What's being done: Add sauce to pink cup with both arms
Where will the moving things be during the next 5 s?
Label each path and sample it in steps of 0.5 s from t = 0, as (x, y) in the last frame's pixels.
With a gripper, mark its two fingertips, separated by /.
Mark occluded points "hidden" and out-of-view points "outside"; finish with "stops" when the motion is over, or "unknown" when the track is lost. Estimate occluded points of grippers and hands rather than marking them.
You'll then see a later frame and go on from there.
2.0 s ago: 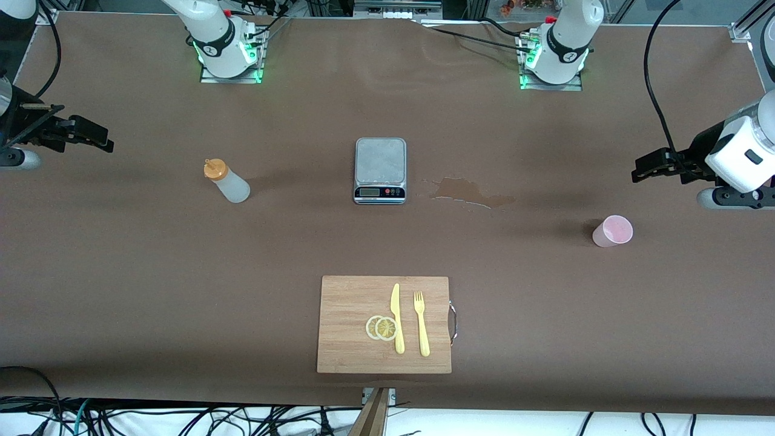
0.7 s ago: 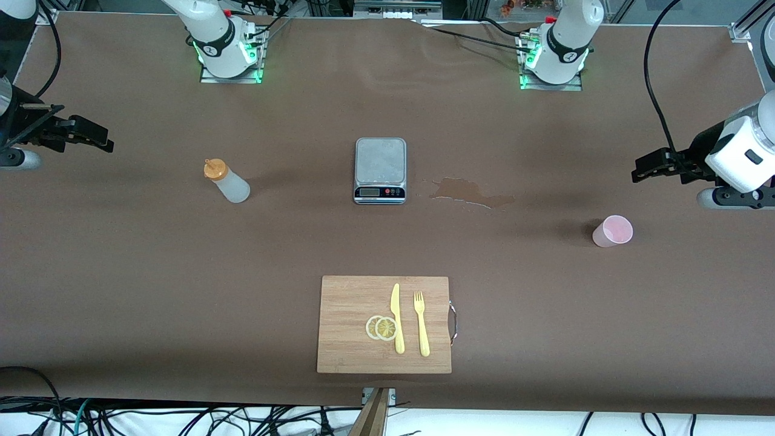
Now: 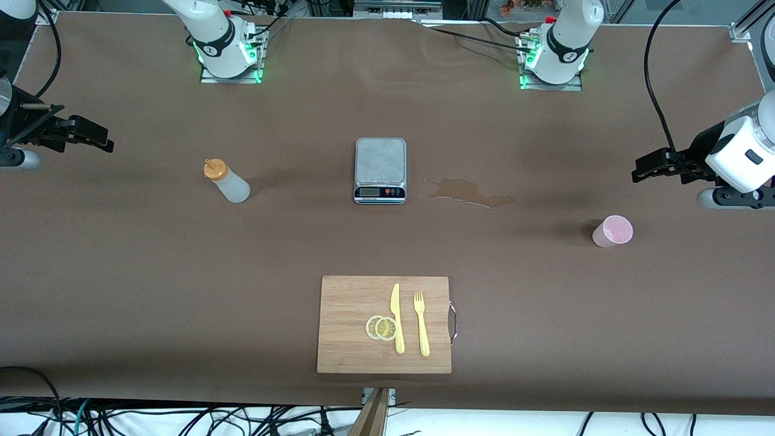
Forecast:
pink cup: (613, 231) (613, 231) (613, 231) (613, 231) (613, 231) (613, 231) (613, 231) (613, 231) (600, 230) (583, 229) (566, 227)
robot's left gripper: (635, 177)/(680, 178) (635, 178)/(680, 179) (638, 185)/(681, 184) (641, 210)/(682, 211) (621, 223)/(657, 225) (622, 223)/(656, 226) (618, 223)/(649, 226) (614, 225)/(643, 228) (621, 226)/(629, 227) (624, 227)/(625, 227) (596, 228)/(597, 228)

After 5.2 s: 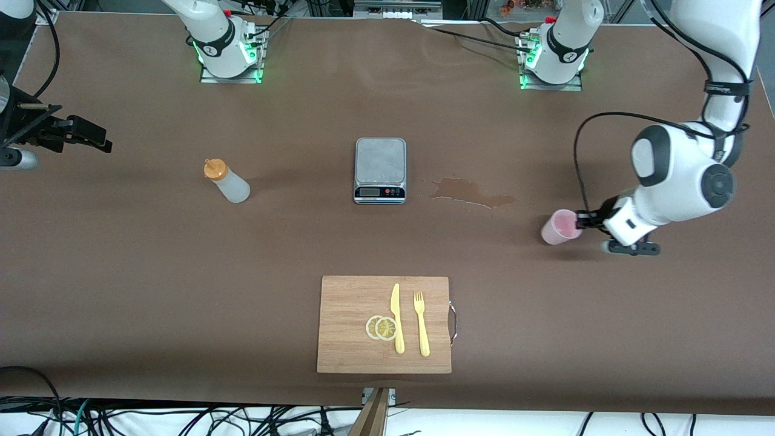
pink cup: (561, 226) (486, 196) (415, 165) (384, 158) stops
robot's left gripper: (577, 225)/(578, 225) (490, 192)/(491, 192) (425, 155)/(426, 155) (394, 150)/(395, 150) (391, 150)/(393, 150) (378, 155)/(402, 150) (407, 172)/(444, 165) (509, 203)/(549, 199) (606, 202)/(647, 199) (639, 176)/(682, 172) (636, 169)/(682, 170)
robot's right gripper: (63, 148)/(108, 149) (63, 148)/(108, 149) (63, 148)/(108, 149) (63, 148)/(108, 149) (63, 148)/(108, 149) (63, 148)/(108, 149) (66, 149)/(111, 149) (78, 156)/(121, 155) (88, 162)/(127, 149) (111, 171)/(129, 144) (161, 193)/(160, 158)

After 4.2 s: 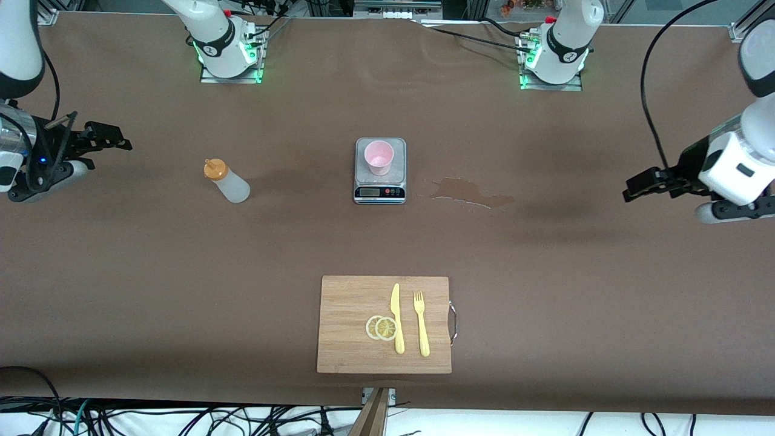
sauce bottle with orange cap: (228, 182) (228, 182) (228, 182) (228, 182) (228, 182) (228, 183) (226, 189) (232, 192) (269, 180) (305, 167) (321, 156)
robot's left gripper: (627, 196)/(669, 192) (642, 173)/(685, 172) (632, 169)/(678, 169) stops
robot's right gripper: (95, 164)/(129, 146) (126, 181)/(136, 150) (172, 197)/(168, 162) (207, 202)/(202, 170) (227, 196)/(220, 165) (237, 190)/(232, 171) (236, 194)/(231, 177) (239, 199)/(237, 185) (274, 191)/(271, 177) (303, 174)/(302, 161) (320, 161)/(321, 149)

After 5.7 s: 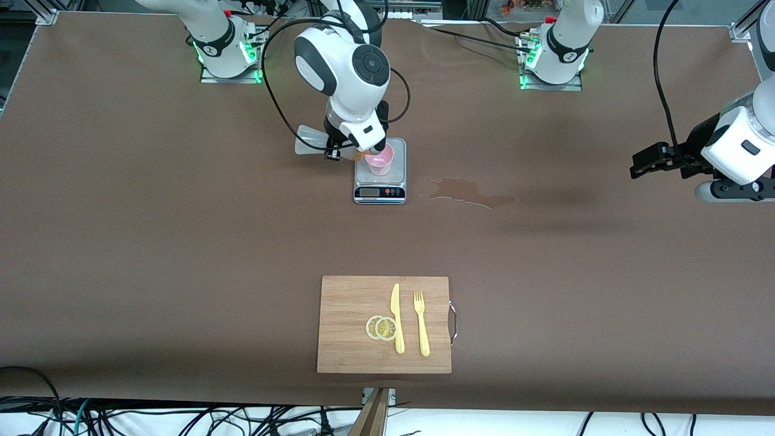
sauce bottle with orange cap: (329, 145) (326, 144) (327, 142) (327, 142) (323, 145) (304, 154) (275, 164) (247, 175) (236, 183) (231, 189) (223, 191)
robot's right gripper: (328, 155)/(329, 144) (324, 155)/(326, 144) (323, 152)/(325, 141) (324, 151)/(326, 141) (324, 153)/(327, 142) (311, 166)/(313, 153) (274, 175)/(275, 162) (249, 181)/(247, 168) (246, 188)/(244, 177) (237, 195)/(236, 184) (224, 201)/(223, 190)

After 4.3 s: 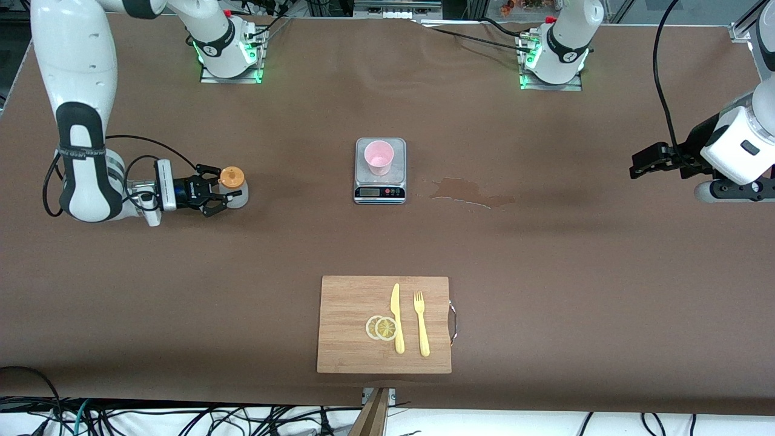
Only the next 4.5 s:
sauce bottle with orange cap: (234, 188) (226, 190) (218, 192) (212, 194) stops
robot's right gripper: (242, 192)/(240, 180) (225, 200)/(224, 189) (224, 199)/(223, 188) (214, 206)/(208, 177) (186, 206)/(176, 174) (156, 192)/(140, 156) (144, 190)/(130, 155) (111, 184)/(122, 154) (74, 160)/(110, 143) (87, 147)/(130, 148)

